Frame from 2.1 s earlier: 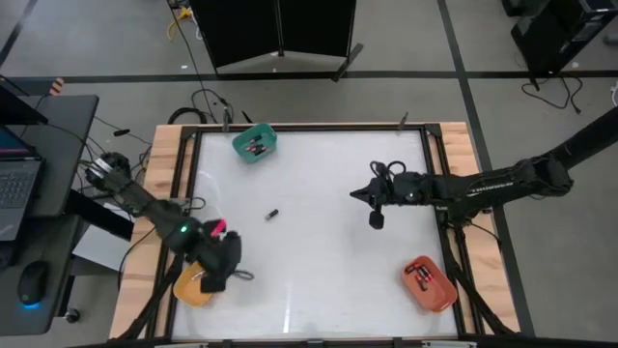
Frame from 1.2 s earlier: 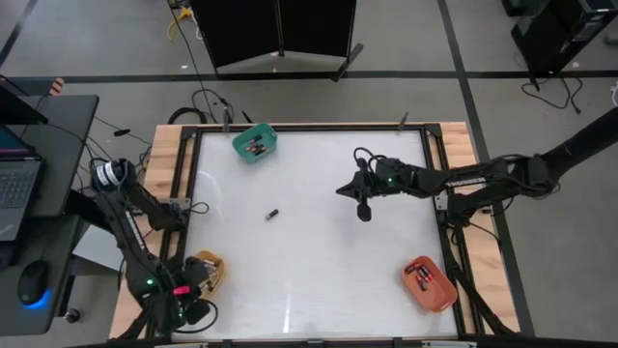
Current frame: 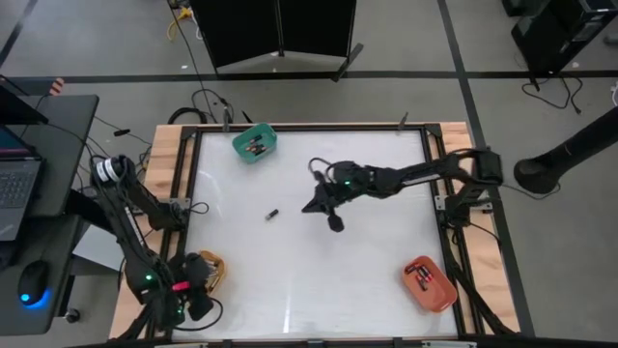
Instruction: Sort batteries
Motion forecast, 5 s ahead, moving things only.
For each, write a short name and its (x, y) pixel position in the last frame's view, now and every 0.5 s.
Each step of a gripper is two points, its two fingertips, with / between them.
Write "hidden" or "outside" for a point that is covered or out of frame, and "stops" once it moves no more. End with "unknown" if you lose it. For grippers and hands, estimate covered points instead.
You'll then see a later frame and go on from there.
black battery with silver end: (271, 215) (271, 215) (271, 215) (271, 201) (271, 188) (276, 178) (299, 179) (316, 181) (315, 186) stops
robot's left gripper: (204, 284)/(208, 291) (227, 273)/(228, 274) (229, 272)/(229, 273) (233, 265)/(233, 266) (242, 237)/(242, 237) (251, 225)/(251, 225) (280, 221)/(280, 221) (301, 202)/(301, 202) (301, 189)/(301, 192) (301, 187)/(300, 197) (310, 186)/(309, 199)
robot's right gripper: (304, 211)/(304, 211) (279, 223)/(277, 217) (276, 217)/(273, 209) (278, 210)/(277, 206) (280, 186)/(280, 182) (276, 178)/(276, 175) (294, 183)/(294, 179) (318, 184)/(318, 181) (314, 191)/(314, 187) stops

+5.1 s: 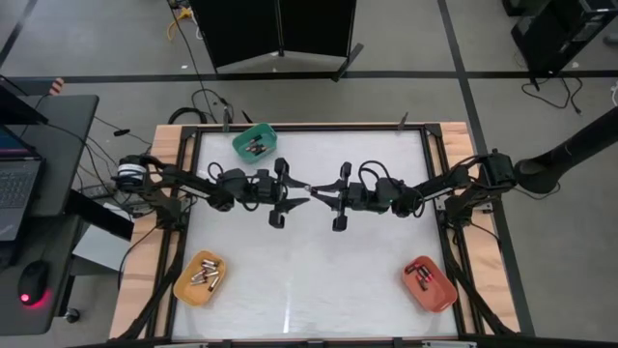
robot's left gripper: (310, 186)/(310, 199) (312, 188)/(310, 201) (315, 187)/(313, 199) (317, 193)/(317, 197) (321, 194)/(321, 198) (307, 182)/(307, 186) (269, 152)/(270, 155) (259, 141)/(260, 143) (264, 144)/(265, 146) stops
robot's right gripper: (311, 193)/(312, 189) (311, 193)/(312, 189) (311, 194)/(311, 190) (311, 195)/(312, 191) (311, 194)/(313, 183) (317, 198)/(317, 197) (319, 200)/(319, 199) stops

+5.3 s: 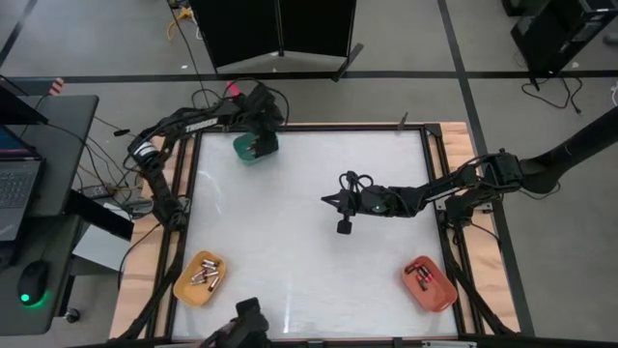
robot's left gripper: (273, 130)/(275, 138) (286, 143)/(288, 152) (279, 171)/(279, 178) (262, 181)/(262, 182) (252, 178)/(252, 178) (241, 175)/(241, 175) (239, 175)/(239, 175) (237, 171)/(237, 171) stops
robot's right gripper: (322, 199)/(322, 199) (325, 201)/(325, 201) (331, 202)/(331, 202) (346, 200)/(346, 200) (361, 195)/(361, 195) (371, 194)/(371, 194) (381, 183)/(381, 183) (389, 168)/(389, 168) stops

